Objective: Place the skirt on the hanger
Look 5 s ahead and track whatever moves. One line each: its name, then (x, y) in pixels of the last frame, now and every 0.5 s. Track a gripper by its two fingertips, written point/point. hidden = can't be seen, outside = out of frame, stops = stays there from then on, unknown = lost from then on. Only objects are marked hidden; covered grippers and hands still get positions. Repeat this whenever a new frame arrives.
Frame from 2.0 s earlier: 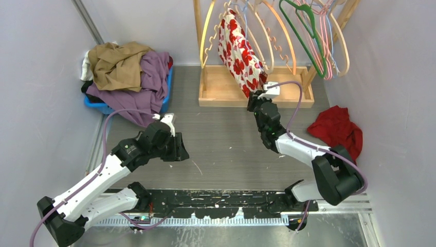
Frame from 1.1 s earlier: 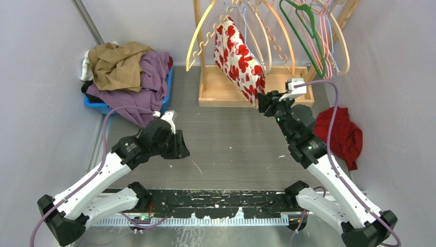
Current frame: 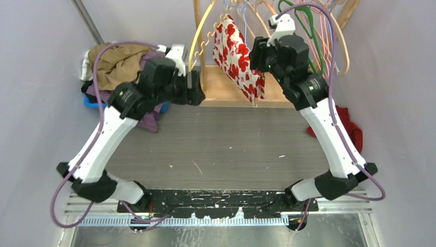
brown pleated skirt: (118, 66) (118, 66) (118, 66) (118, 66) (118, 66) (118, 66) (122, 65) (130, 72) (138, 81) stops
robot's left gripper: (186, 94)/(204, 96) (171, 93)/(192, 96) (139, 98)/(161, 91) (123, 95)/(140, 82) (122, 94)/(133, 82) (128, 92)/(129, 91) (137, 92)/(138, 92) (168, 103)/(169, 103) (216, 148)/(218, 149) (160, 114)/(182, 109) (133, 86)/(153, 79)
robot's right gripper: (250, 54)/(264, 52) (264, 62)/(283, 59) (240, 101)/(254, 98) (236, 119)/(247, 116) (232, 125)/(243, 123) (229, 129)/(239, 126) (226, 135)/(237, 132) (230, 135)/(241, 131) (239, 137)/(251, 133) (240, 141)/(253, 137) (239, 145)/(252, 141)

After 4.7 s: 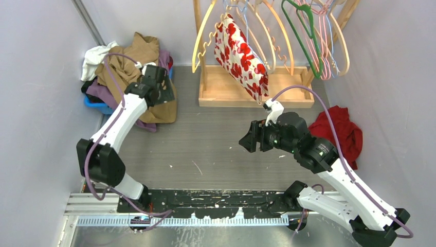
brown pleated skirt: (138, 81) (139, 81) (141, 82) (145, 86) (166, 118) (184, 143) (202, 156) (208, 153) (213, 150) (212, 149) (208, 147)
robot's left gripper: (148, 103)/(169, 98) (125, 82)/(145, 74) (136, 81)/(137, 81) (149, 72)/(150, 72) (165, 106)/(166, 106) (204, 139)/(205, 140) (238, 135)/(239, 135) (230, 132)/(235, 134) (213, 136)/(219, 139) (214, 159)/(217, 161) (216, 181)/(219, 183)
robot's right gripper: (240, 142)/(253, 138) (236, 145)/(249, 141) (235, 147)/(248, 143) (236, 147)/(249, 142) (241, 145)/(254, 141) (242, 145)/(256, 141) (250, 147)/(263, 144) (248, 148)/(262, 146) (240, 153)/(253, 152) (229, 169)/(239, 168) (227, 164)/(229, 164)

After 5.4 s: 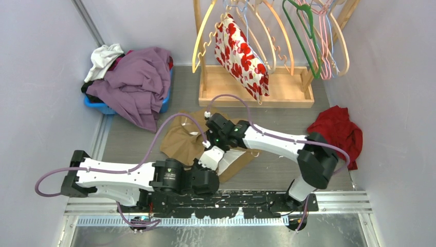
brown pleated skirt: (204, 145) (202, 144) (200, 143) (200, 143) (200, 143) (199, 141) (199, 141) stops
robot's left gripper: (206, 178)/(209, 179) (195, 179)/(198, 180) (191, 178)/(195, 180) (191, 179)/(197, 181) (207, 184)/(213, 186) (196, 178)/(202, 179) (192, 174)/(198, 175) (191, 170)/(196, 171) (190, 167)/(194, 168) (190, 165)/(194, 166) (188, 164)/(192, 165)
robot's right gripper: (209, 156)/(210, 155) (190, 161)/(194, 160) (190, 158)/(202, 155) (207, 159)/(221, 156) (221, 155)/(232, 154) (228, 161)/(239, 160) stops

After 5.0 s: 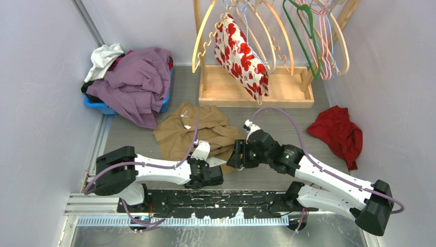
robot's left gripper: (189, 164)/(192, 165) (182, 166)/(185, 167) (180, 167)/(183, 167) (180, 166)/(183, 167) (180, 166)/(183, 167) (179, 167)/(182, 167) (177, 166)/(182, 166) (179, 164)/(182, 164) stops
robot's right gripper: (228, 164)/(238, 163) (231, 165)/(241, 165) (237, 174)/(242, 173) (231, 172)/(237, 171) (231, 172)/(236, 170) (233, 170)/(234, 170) (232, 170)/(233, 170) (232, 170)/(232, 170) (232, 170)/(232, 170) (235, 172)/(235, 172) (233, 168)/(234, 168)

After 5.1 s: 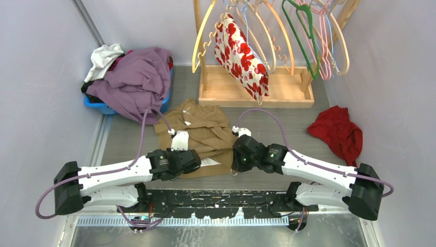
brown pleated skirt: (195, 139) (195, 139) (195, 139) (195, 139) (194, 139) (193, 139) (201, 142) (209, 144) (220, 145) (225, 117) (219, 133)
robot's left gripper: (181, 162)/(181, 162) (181, 163)/(181, 163) (181, 163)/(181, 163) (181, 163)/(181, 163) (181, 163)/(181, 163) (180, 163)/(181, 163) (180, 160)/(180, 160) (181, 148)/(182, 148) (187, 108)/(187, 109) (190, 67)/(191, 67) (181, 131)/(181, 131)
robot's right gripper: (233, 167)/(233, 167) (234, 174)/(238, 173) (232, 174)/(237, 173) (231, 173)/(235, 171) (229, 171)/(229, 171) (228, 169)/(228, 169) (230, 166)/(231, 166) (236, 158)/(236, 157) (251, 117)/(251, 117) (253, 79)/(253, 79) (246, 138)/(247, 138)

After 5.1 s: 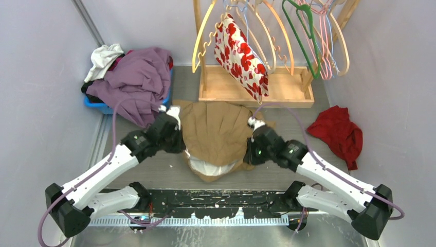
brown pleated skirt: (217, 138) (219, 140) (219, 136) (220, 130) (220, 130) (220, 133) stops
robot's left gripper: (185, 147)/(185, 147) (190, 169)/(190, 169) (193, 166)/(194, 166) (194, 141)/(195, 141) (187, 156)/(187, 156) (183, 162)/(184, 162) (177, 163)/(178, 163) (178, 160)/(180, 160) (175, 158)/(185, 158) (171, 155)/(190, 156) (174, 154)/(193, 155)
robot's right gripper: (244, 160)/(244, 160) (237, 176)/(238, 176) (244, 164)/(244, 164) (246, 143)/(247, 143) (246, 159)/(247, 160) (244, 174)/(247, 174) (253, 173)/(256, 173) (251, 169)/(255, 170) (253, 135)/(258, 135) (284, 53)/(294, 56) (310, 43)/(318, 48)

